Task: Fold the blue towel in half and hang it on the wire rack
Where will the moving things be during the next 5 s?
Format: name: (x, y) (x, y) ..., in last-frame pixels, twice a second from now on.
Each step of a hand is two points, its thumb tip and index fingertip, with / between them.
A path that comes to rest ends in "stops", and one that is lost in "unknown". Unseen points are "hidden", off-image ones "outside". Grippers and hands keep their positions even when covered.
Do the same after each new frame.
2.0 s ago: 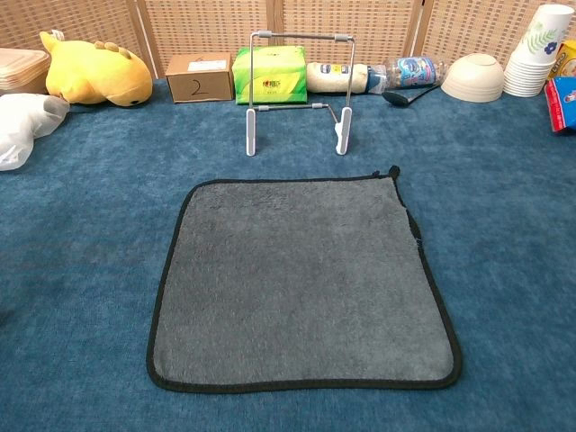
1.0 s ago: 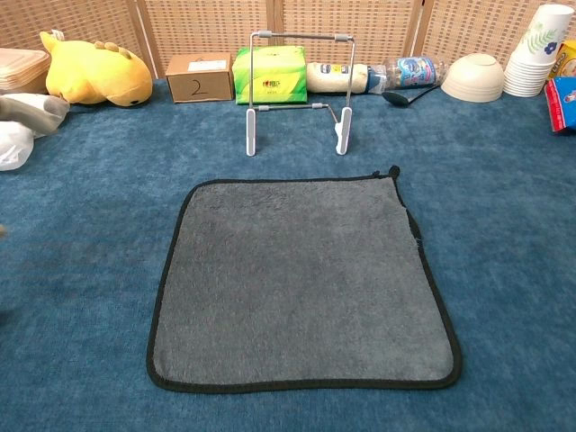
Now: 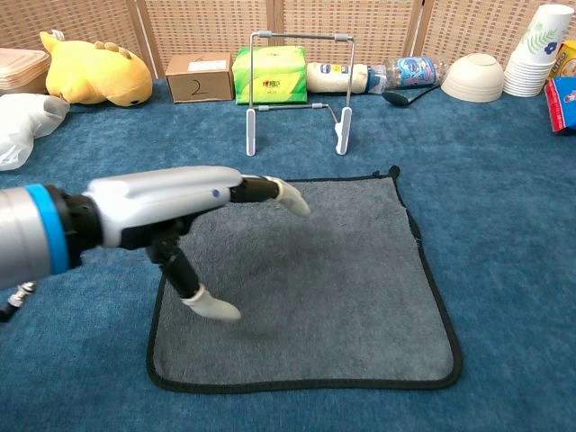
blue and grey towel: (302, 284) (302, 284) (302, 284) (302, 284) (303, 283) (303, 283) (303, 283) (304, 281) (306, 275) (305, 275) (304, 271)
left robot hand: (239, 317)/(309, 213) (290, 360)/(363, 252) (312, 386)/(387, 280) (322, 389)/(397, 283) (327, 369)/(393, 263) (332, 366)/(397, 260) (325, 378)/(394, 272) (326, 363)/(382, 274) (333, 336)/(371, 287) (325, 330)/(338, 308) (326, 313)/(325, 299)

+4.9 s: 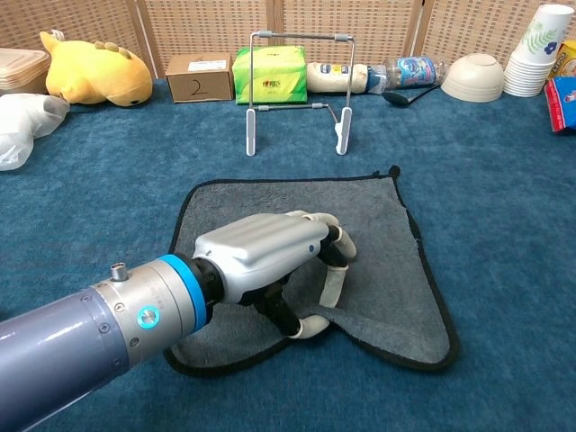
blue and grey towel: (305, 273) (300, 263) (292, 243) (291, 228) (294, 219) stops
left robot hand: (328, 320)/(327, 307) (321, 283)/(320, 269) (311, 236)/(310, 225) (310, 209)/(309, 199) (315, 200)/(314, 191) (320, 198)/(331, 183) (316, 193)/(344, 135) (314, 200)/(347, 125) (311, 180)/(338, 110) (265, 219)/(296, 163) (240, 242)/(267, 201)

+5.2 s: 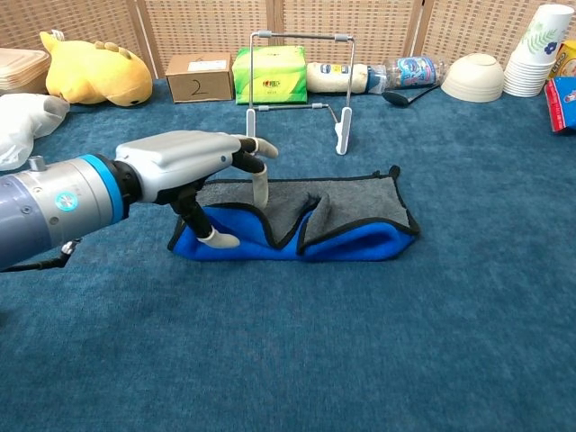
left robot hand: (239, 242)/(261, 207) (252, 225)/(245, 205) (239, 194)/(229, 175) (224, 191)/(214, 170) (218, 187)/(211, 164) (209, 191)/(209, 164) (206, 193)/(220, 155) (213, 188)/(231, 144) (211, 184)/(230, 134) (210, 184)/(228, 137) (210, 179)/(227, 130)

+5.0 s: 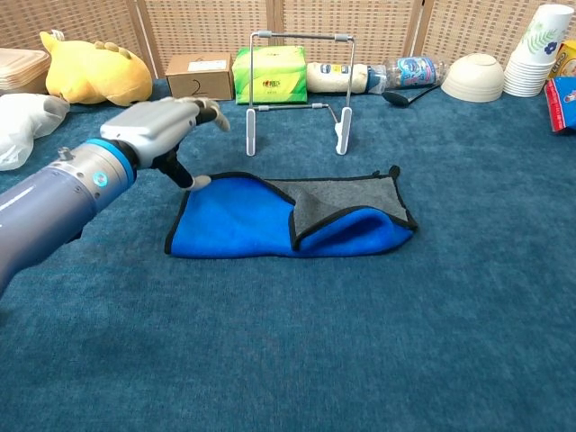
left robot hand: (210, 179)/(227, 130) (215, 164)/(238, 111) (105, 171)/(133, 114) outside outside outside outside outside outside outside outside
right robot hand: outside outside (574, 166)/(549, 92) (496, 191)/(455, 118) (405, 219)/(358, 150) (343, 239)/(301, 173) (307, 254)/(267, 193) (309, 245)/(276, 206) (317, 245)/(291, 216) (321, 247)/(306, 228) (316, 235)/(312, 216)

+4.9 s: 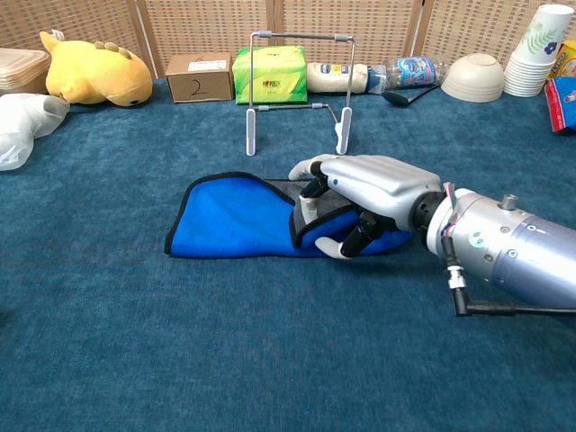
right robot hand: (316, 241)/(311, 223) (317, 208)/(314, 188) (328, 186)/(328, 167) (348, 179)/(348, 160) (357, 175)/(358, 158) (364, 175)/(360, 155) (370, 175)/(353, 152) (372, 174)/(352, 138) (376, 203)/(348, 157) (385, 234)/(354, 185) (400, 226)/(366, 175)

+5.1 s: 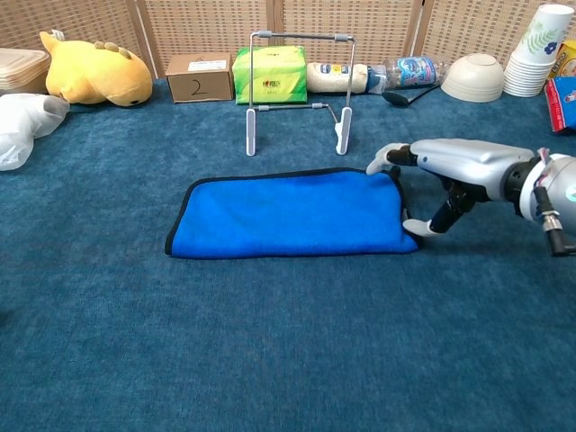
blue and grey towel: (294, 215) (294, 215) (294, 215) (294, 215) (294, 215) (294, 215) (294, 215) (296, 215) (304, 214) stops
left robot hand: outside outside (49, 178)/(94, 121) (131, 212)/(182, 151) (150, 219)/(204, 156) (168, 225)/(224, 168) (178, 222)/(236, 166) (184, 218)/(241, 163) (204, 212)/(238, 179) (205, 213)/(227, 195) (213, 209)/(219, 200)
right robot hand: (403, 224)/(368, 173) (429, 170)/(397, 113) (510, 143)/(480, 81) (553, 140)/(525, 77) (563, 132)/(537, 65) (574, 128)/(551, 58) (574, 128)/(563, 57) (574, 126)/(568, 54) outside outside outside

